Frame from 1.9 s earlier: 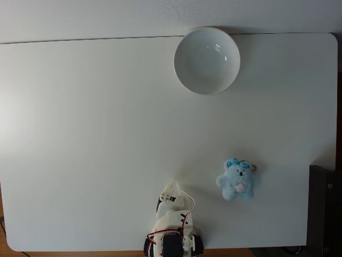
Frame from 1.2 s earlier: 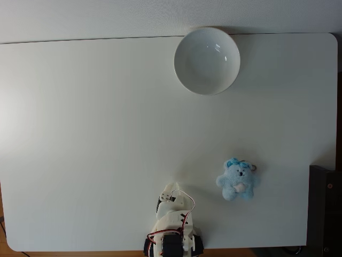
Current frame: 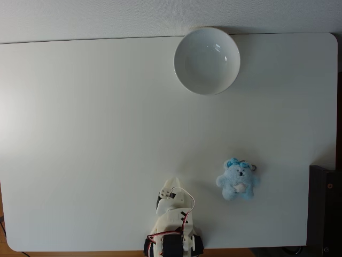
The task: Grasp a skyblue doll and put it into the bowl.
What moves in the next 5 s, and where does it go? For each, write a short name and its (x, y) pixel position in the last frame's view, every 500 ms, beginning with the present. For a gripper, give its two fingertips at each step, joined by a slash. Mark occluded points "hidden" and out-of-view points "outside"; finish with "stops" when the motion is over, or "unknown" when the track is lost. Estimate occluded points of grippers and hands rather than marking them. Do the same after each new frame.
gripper: (173, 162)/(173, 162) (173, 153)/(173, 153) (183, 151)/(183, 154) (213, 178)/(206, 179) (257, 206)/(239, 197) (288, 219)/(241, 201) (290, 204)/(239, 196) (289, 190)/(240, 188) (279, 183)/(233, 186) (278, 184)/(234, 186) (270, 182)/(228, 186)

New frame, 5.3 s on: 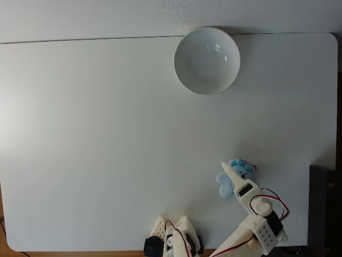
sky-blue plush doll: (237, 180) (237, 180) (237, 181) (239, 182) (242, 183) (244, 183) (250, 179) (269, 162) (262, 130) (255, 98) (247, 67)
gripper: (269, 182)/(228, 186) (267, 181)/(228, 186) (267, 179)/(235, 183) (266, 177)/(246, 180) (267, 177)/(260, 178) (268, 177)/(261, 178) (278, 167)/(270, 168) (299, 144)/(291, 146) (312, 108)/(301, 111) (287, 70)/(277, 73) (267, 43)/(259, 47)

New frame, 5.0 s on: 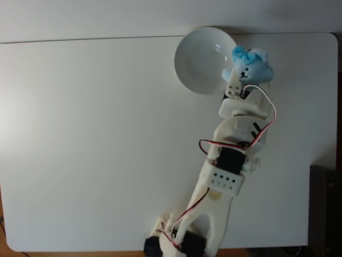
sky-blue plush doll: (248, 69) (228, 54) (220, 49) (212, 47) (205, 47) (208, 51) (213, 57) (212, 60) stops
gripper: (268, 44)/(261, 48) (240, 29)/(234, 33) (232, 26)/(227, 28) (221, 25)/(217, 28) (220, 25)/(208, 34) (224, 26)/(210, 35) (237, 37)/(215, 48) (234, 44)/(210, 54) (230, 42)/(207, 52) (236, 30)/(216, 40) (212, 15)/(211, 16)

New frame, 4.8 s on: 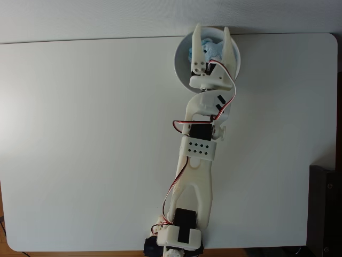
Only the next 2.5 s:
gripper: (226, 15)/(220, 20) (180, 15)/(180, 15) (171, 61)/(171, 61) (173, 152)/(173, 152) (164, 152)/(164, 152) (166, 156)/(166, 156)

